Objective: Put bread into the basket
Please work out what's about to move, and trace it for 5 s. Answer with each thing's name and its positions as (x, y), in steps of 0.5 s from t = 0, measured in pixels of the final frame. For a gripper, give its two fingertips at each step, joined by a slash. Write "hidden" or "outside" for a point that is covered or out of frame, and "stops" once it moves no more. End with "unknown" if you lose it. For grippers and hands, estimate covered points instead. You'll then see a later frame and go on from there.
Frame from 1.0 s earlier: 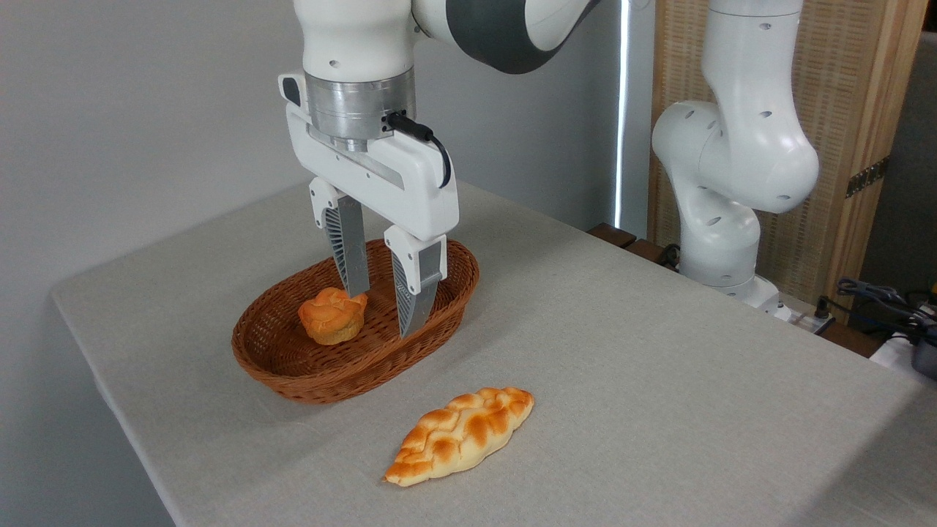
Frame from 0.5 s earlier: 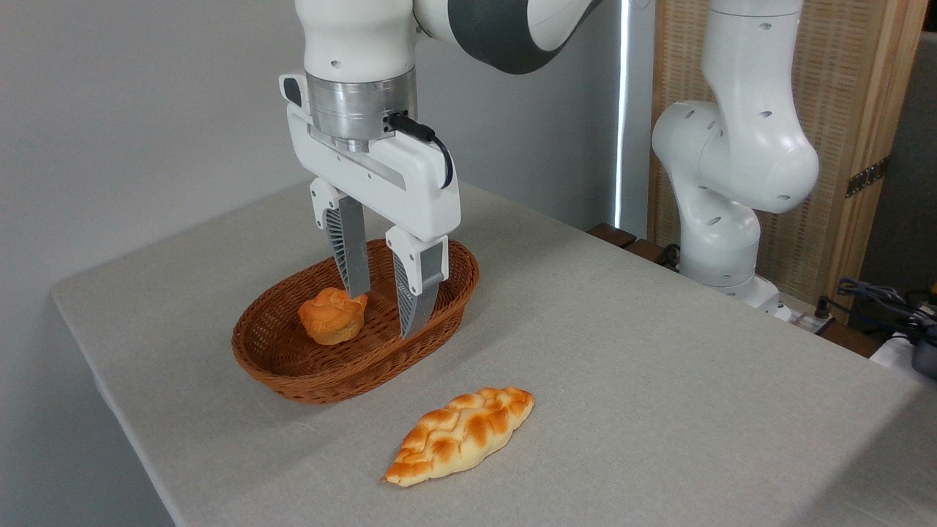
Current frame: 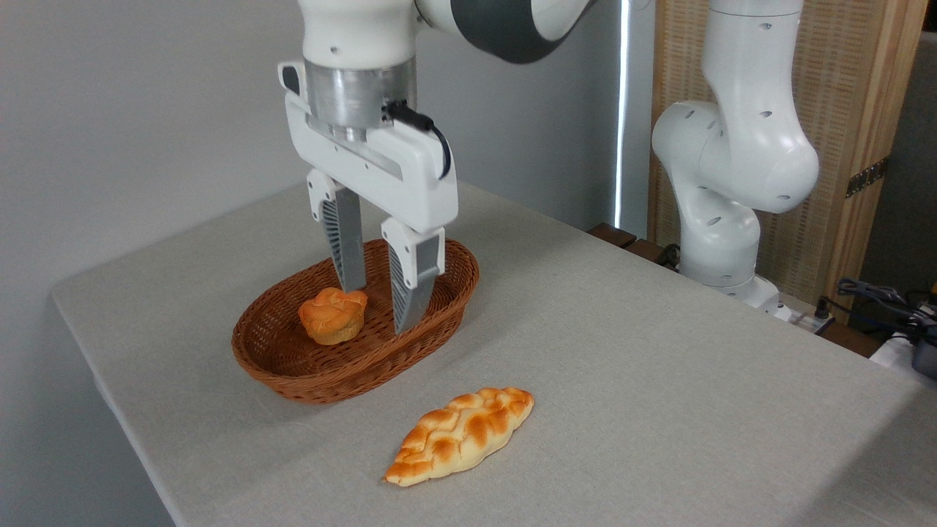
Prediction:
robot gripper: (350, 294)/(398, 335) (343, 284)/(395, 326) (346, 290)/(398, 331) (350, 292)/(401, 332) (353, 293)/(404, 332) (360, 291)/(412, 332) (393, 320)/(444, 361) (441, 382)/(488, 423) (455, 410)/(495, 446) (450, 408)/(484, 440) (447, 407)/(474, 433)

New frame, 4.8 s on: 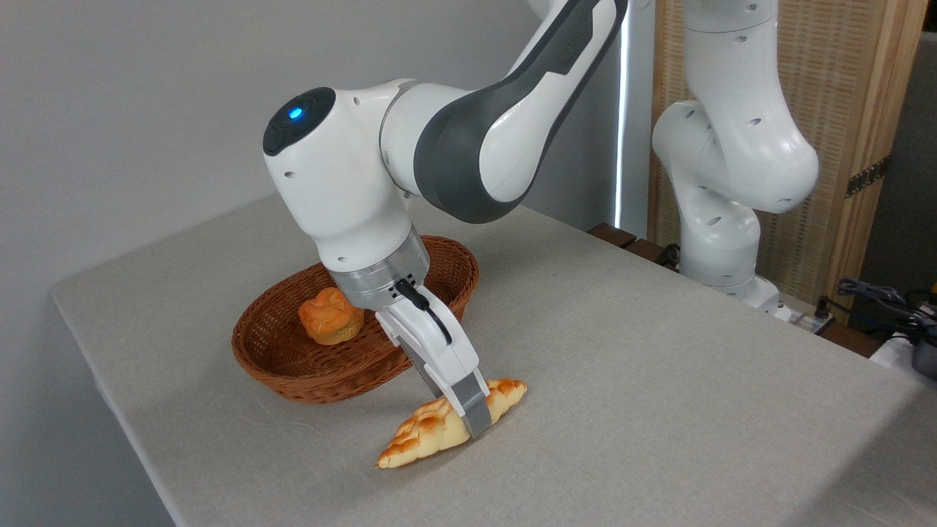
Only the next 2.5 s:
long braided bread: (452, 423) (449, 419) (417, 398) (385, 377) (352, 355) (326, 338)
robot gripper: (447, 407)/(477, 436) (447, 407)/(468, 427) (417, 385)/(439, 404) (385, 341)/(414, 366) (352, 296)/(389, 328) (326, 261)/(369, 297)

